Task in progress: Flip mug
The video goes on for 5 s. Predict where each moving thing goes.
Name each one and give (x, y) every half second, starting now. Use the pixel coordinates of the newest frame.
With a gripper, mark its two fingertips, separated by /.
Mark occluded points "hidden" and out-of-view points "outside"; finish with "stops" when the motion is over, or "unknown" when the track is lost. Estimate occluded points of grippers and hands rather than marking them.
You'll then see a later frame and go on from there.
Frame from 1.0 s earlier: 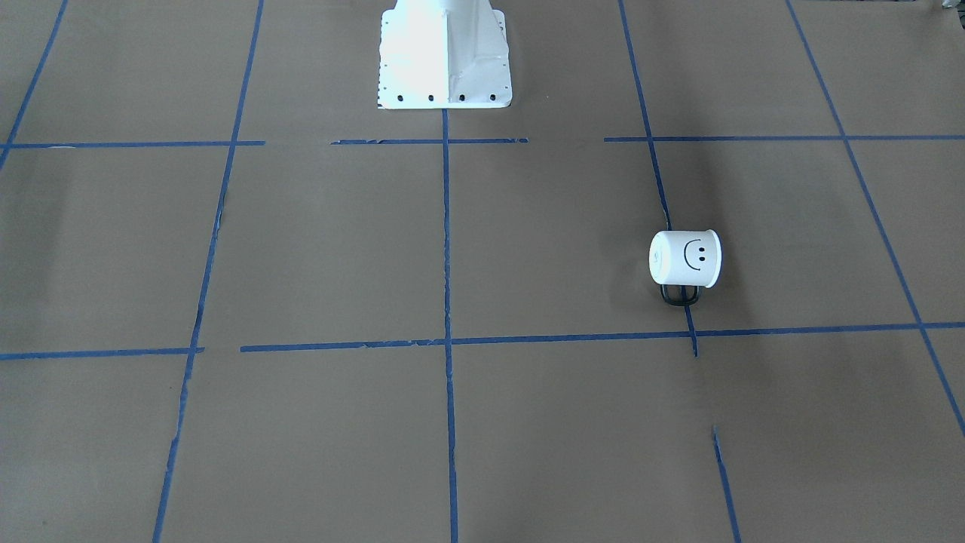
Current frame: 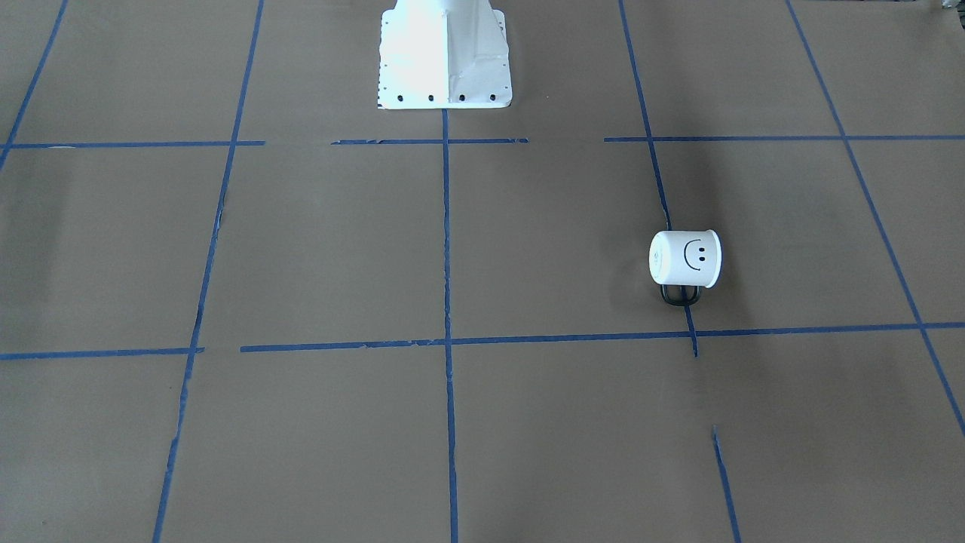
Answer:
white smiley mug: (685, 262) (685, 262) (685, 262) (685, 262) (685, 262) (684, 262) (682, 261) (681, 260) (665, 260) (639, 261) (593, 258)
robot's left gripper: outside outside/(945, 242) (859, 258)/(813, 243) (780, 242)/(747, 220) (778, 254)/(750, 232) (745, 262)/(724, 243) (710, 256)/(691, 237) (694, 258)/(677, 240) (666, 251)/(664, 249) (630, 251)/(629, 250) (583, 262)/(582, 262)

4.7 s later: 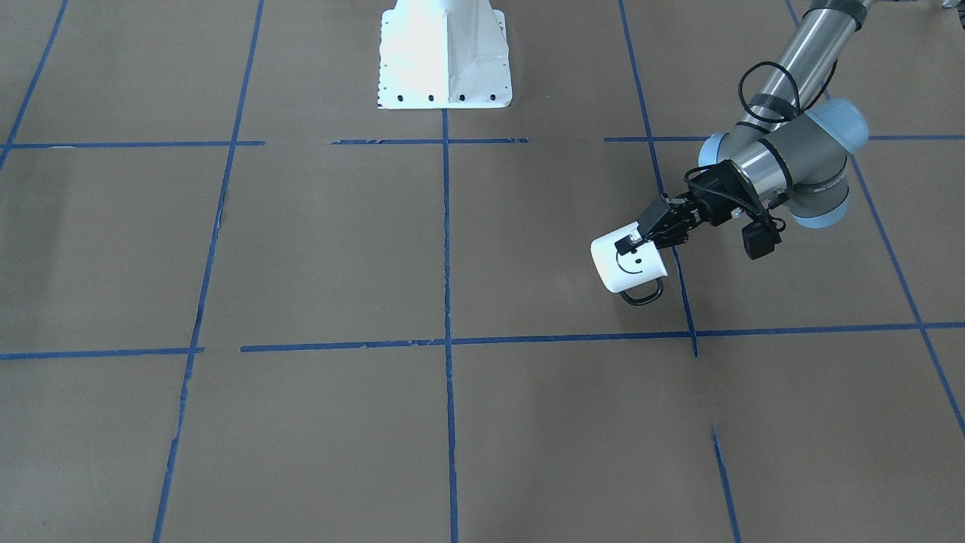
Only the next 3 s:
white smiley mug: (629, 261) (572, 257) (514, 253) (457, 249) stops
robot's left gripper: (617, 253)/(616, 252) (551, 265)/(549, 265) (475, 275)/(472, 275) (434, 255)/(432, 256) (444, 253)/(419, 260) (530, 223)/(472, 225) (774, 240)/(708, 231)

